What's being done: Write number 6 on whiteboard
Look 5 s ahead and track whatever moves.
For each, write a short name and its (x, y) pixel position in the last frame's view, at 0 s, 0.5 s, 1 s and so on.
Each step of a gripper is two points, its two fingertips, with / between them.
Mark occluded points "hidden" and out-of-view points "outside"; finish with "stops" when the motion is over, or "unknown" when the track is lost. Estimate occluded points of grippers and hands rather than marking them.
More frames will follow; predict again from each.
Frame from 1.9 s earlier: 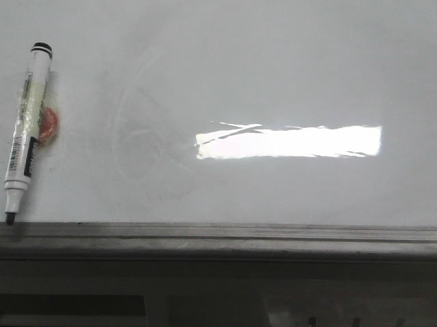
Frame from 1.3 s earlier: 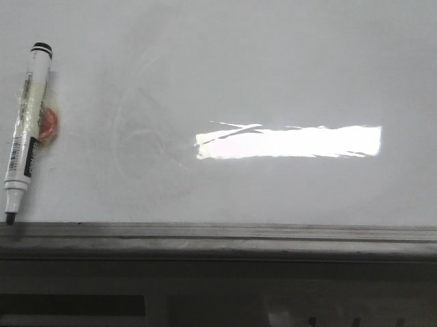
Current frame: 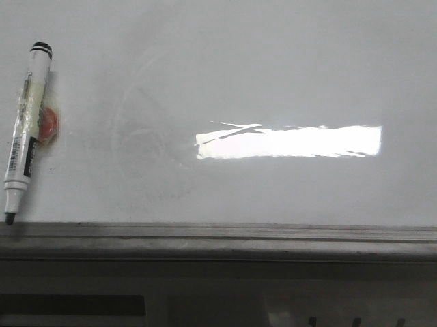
white marker with taped red magnet: (29, 129) (29, 129) (29, 129) (29, 129) (29, 129) (29, 129) (30, 129) (39, 126) (59, 124) (106, 123) (153, 122)
left gripper: outside outside outside outside outside outside (32, 136)/(11, 127) (65, 142)/(33, 132) (70, 144)/(43, 134) (115, 146)/(87, 127) (160, 149)/(131, 121)

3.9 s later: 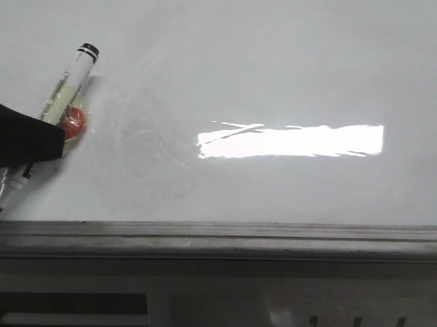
white marker with taped red magnet: (50, 124) (97, 123) (144, 122) (190, 121) (197, 116) (207, 71) (168, 25) (152, 111) (162, 101) (142, 103) (128, 81)
left gripper: (61, 143)/(34, 135) (106, 146)/(78, 129) (151, 149)/(122, 122) (195, 151)/(166, 116) (203, 149)/(175, 104) outside outside outside outside outside outside
right gripper: outside outside outside (184, 64)/(259, 69) (193, 57)/(254, 62) (209, 23)/(255, 29) outside (143, 97)/(180, 104) (149, 58)/(186, 64) (126, 54)/(164, 59) (110, 29)/(151, 34)

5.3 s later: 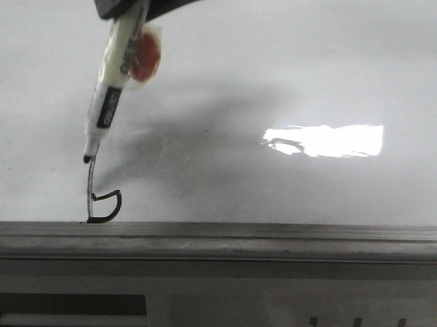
white marker with taped red magnet: (122, 61) (123, 56) (124, 50) (104, 52) (55, 74) (22, 122) (22, 153) stops
left gripper: outside outside outside (104, 127)/(75, 107) (65, 138)/(35, 130) (38, 166)/(7, 176) (48, 159)/(10, 178) (25, 99)/(1, 99) outside outside outside
right gripper: (103, 8)/(145, 13) outside outside outside (204, 6)/(236, 0) (205, 7)/(237, 0) (205, 7)/(237, 0) (203, 8)/(236, 0) outside outside outside

